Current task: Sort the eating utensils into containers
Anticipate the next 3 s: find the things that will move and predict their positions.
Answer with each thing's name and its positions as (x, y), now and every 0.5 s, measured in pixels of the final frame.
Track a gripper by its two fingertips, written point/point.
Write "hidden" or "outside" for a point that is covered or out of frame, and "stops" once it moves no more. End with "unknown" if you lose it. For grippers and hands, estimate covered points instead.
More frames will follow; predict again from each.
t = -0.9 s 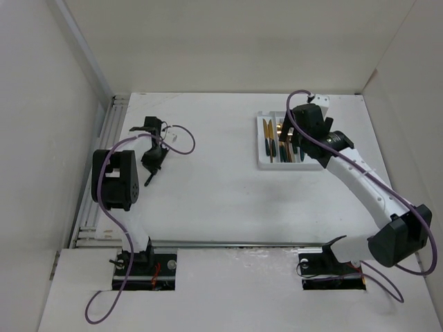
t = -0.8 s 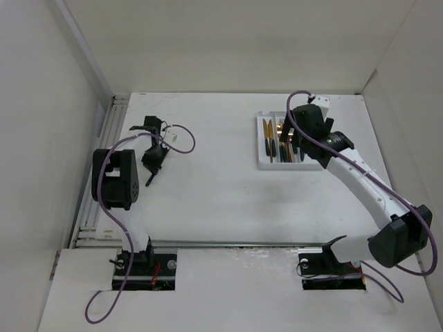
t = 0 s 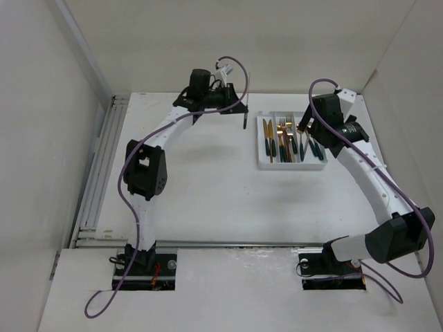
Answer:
gold knife with dark green handle: (247, 102) (266, 125) (269, 138) stops
left gripper: (248, 111)/(247, 108) (268, 132)/(267, 129) (267, 142)/(271, 137) (245, 107)/(244, 87) (149, 83)/(165, 76) (141, 102)/(158, 96) (138, 111)/(156, 106)
right gripper: (299, 129)/(316, 141) (312, 133)/(328, 146) (312, 134)/(328, 146) (332, 125)/(348, 137) (354, 121)/(370, 133) stops

